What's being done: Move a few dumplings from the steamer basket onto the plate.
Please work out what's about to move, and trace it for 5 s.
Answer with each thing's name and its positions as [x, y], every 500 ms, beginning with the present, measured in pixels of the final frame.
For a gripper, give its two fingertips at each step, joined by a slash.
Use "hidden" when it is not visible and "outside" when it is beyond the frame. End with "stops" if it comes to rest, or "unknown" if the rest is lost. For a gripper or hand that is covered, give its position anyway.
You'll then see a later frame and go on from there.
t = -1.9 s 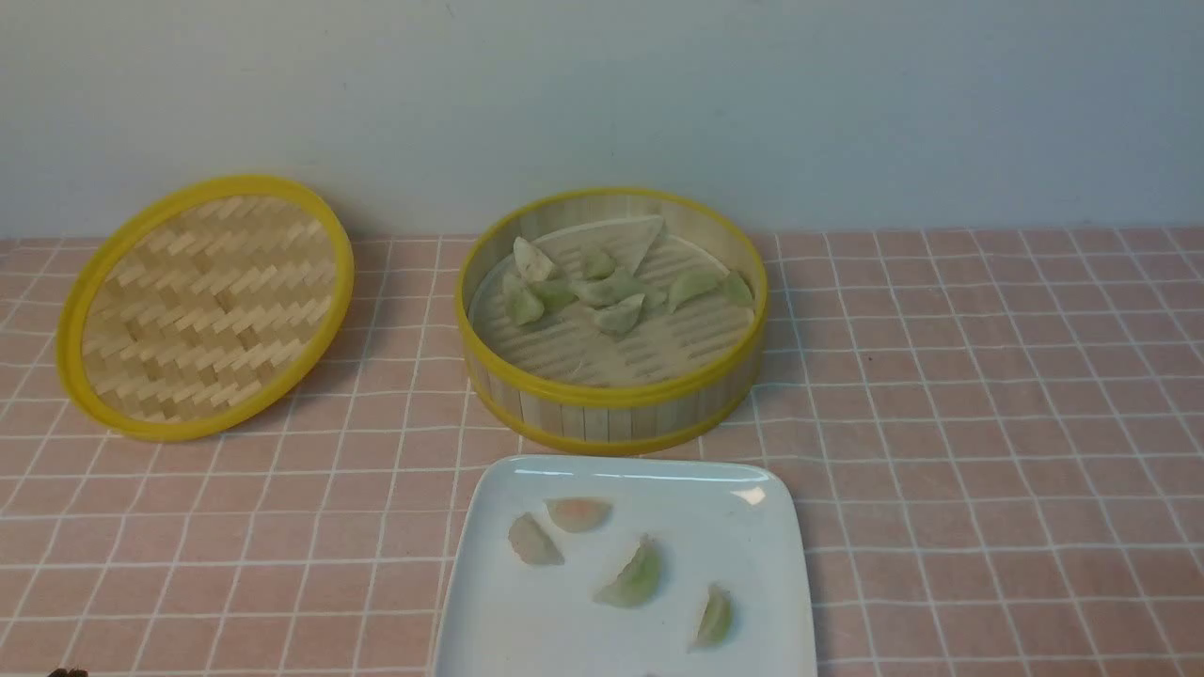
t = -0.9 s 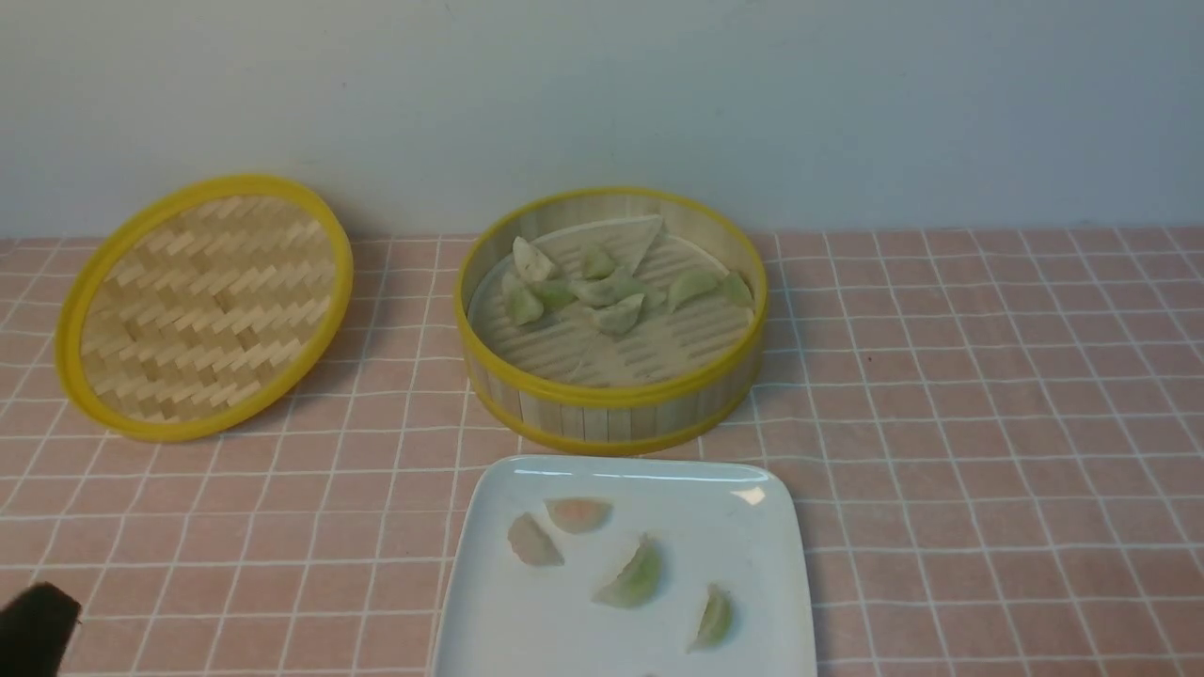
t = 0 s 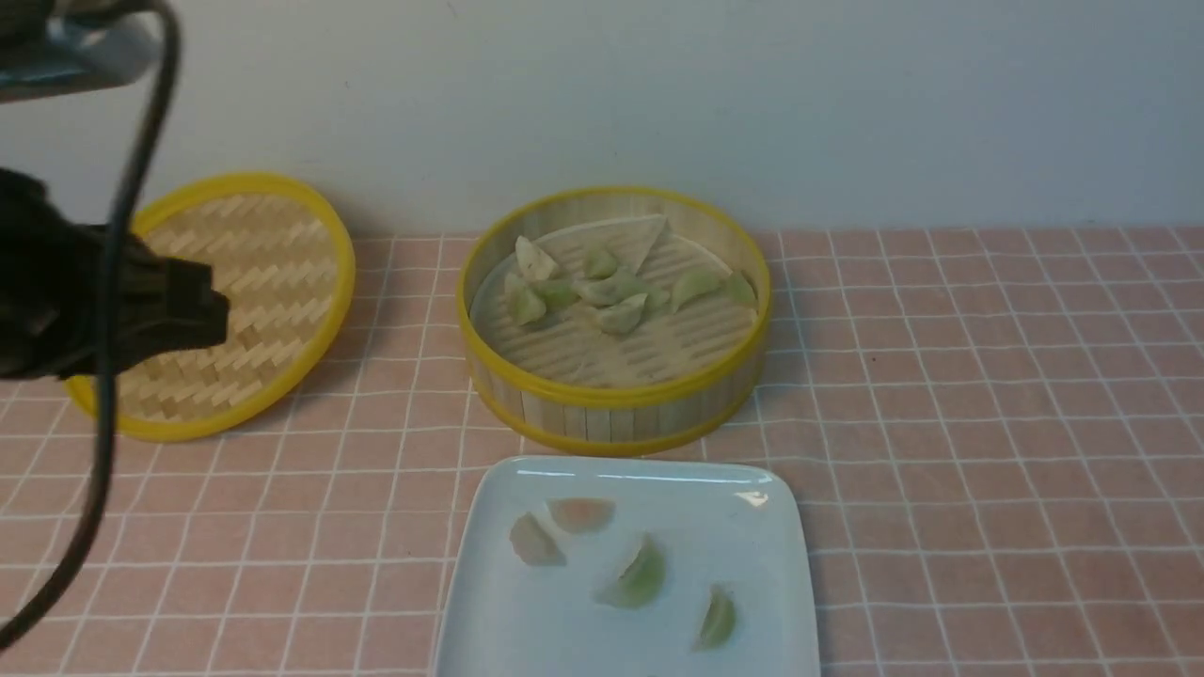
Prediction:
green dumpling: [523, 303] [523, 303] [522, 304] [521, 305] [497, 263] [510, 406] [557, 550] [595, 666] stops
robot's left gripper: [218, 320]/[218, 320] [469, 294]/[469, 294] [505, 264]/[543, 280] [510, 295]/[553, 316] [504, 256]/[529, 268] [527, 401]/[559, 414] [546, 618]/[587, 645] [510, 492]/[514, 494] [297, 439]/[297, 439] [183, 380]/[183, 380] [173, 373]/[173, 373]
robot's right gripper: outside outside outside outside outside outside [1159, 449]/[1159, 449] [864, 267]/[869, 266] [630, 304]/[670, 284] [597, 331]/[637, 307] [621, 305]/[641, 291]

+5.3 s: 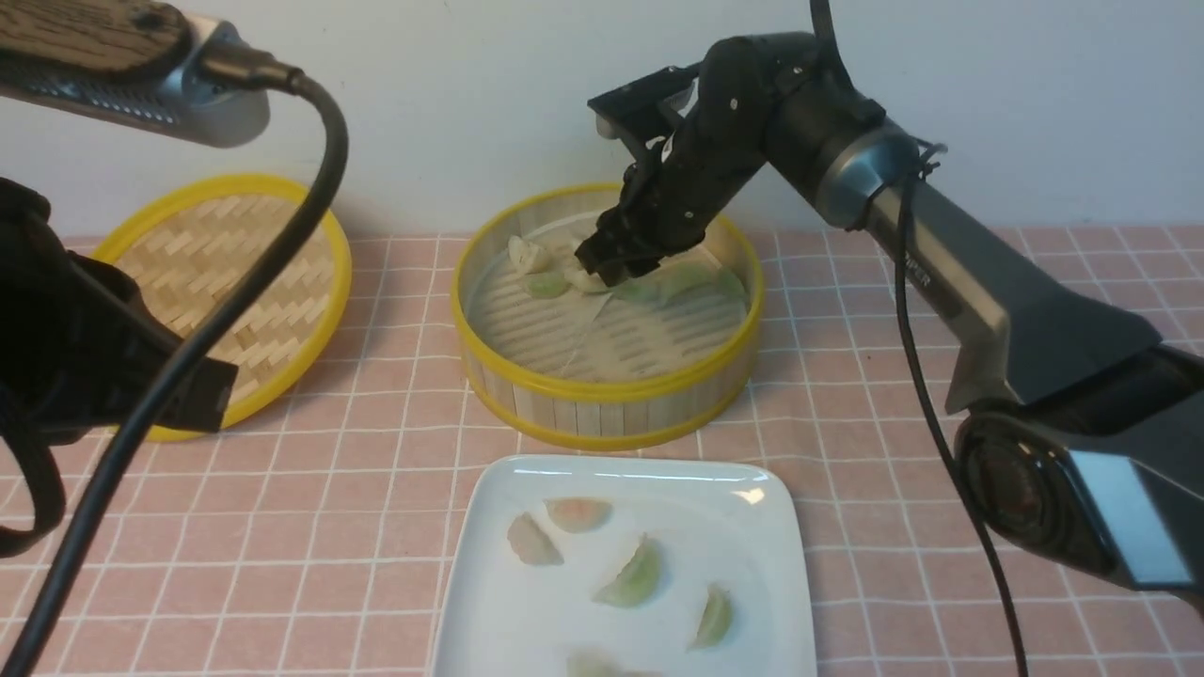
pale dumpling: [596, 269] [608, 278] [609, 291] [611, 303] [617, 297] [626, 278] [668, 408] [698, 539] [734, 581] stops
robot's left gripper: [168, 369]/[168, 369] [168, 369]/[168, 369] [147, 357]/[147, 357] [140, 352]/[140, 352] [151, 361]/[151, 361] [161, 368]/[161, 368] [160, 367]/[160, 367] [160, 367]/[160, 367] [160, 367]/[160, 367] [178, 347]/[178, 347] [268, 349]/[268, 349]
robot's right gripper: [608, 274]/[630, 262] [622, 292]/[646, 281] [588, 218]/[656, 196] [611, 314]/[651, 287] [612, 323]/[632, 309] [633, 297]/[657, 287] [683, 433]/[708, 419] [711, 563]/[737, 549] [696, 476]/[755, 449] [1140, 451]/[1142, 450] outside

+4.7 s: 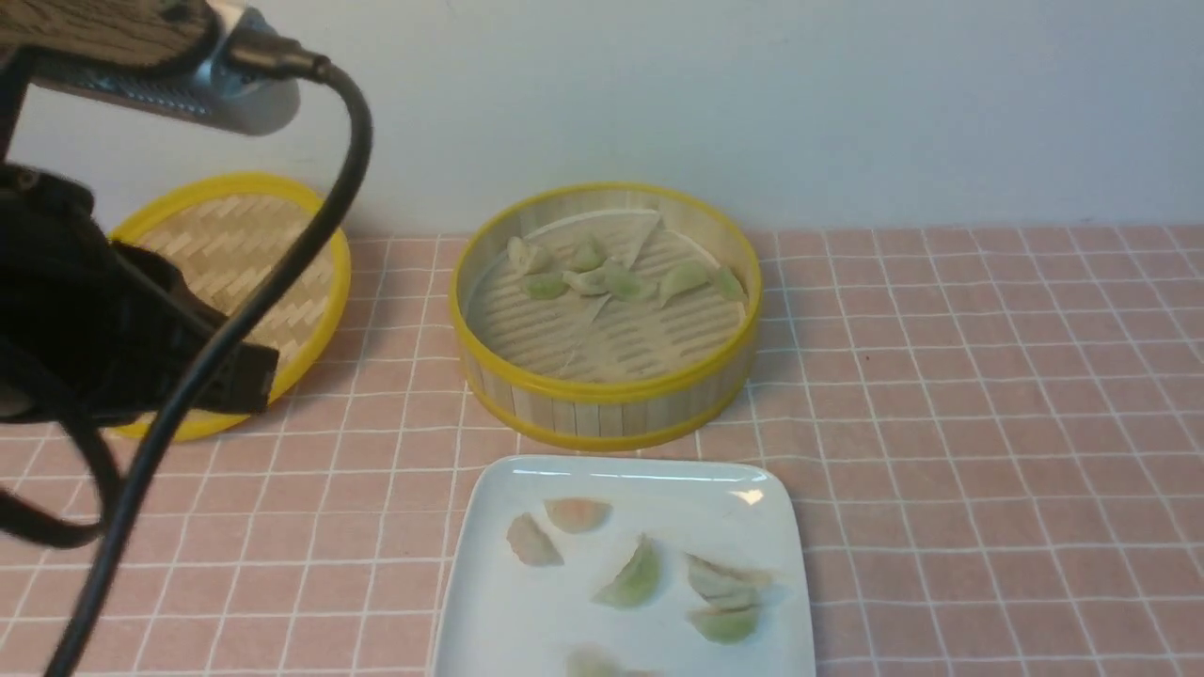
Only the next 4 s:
robot's left gripper: [223, 344]/[223, 344] [199, 393]/[199, 393] [45, 495]/[45, 495] [37, 521]/[37, 521] outside stops

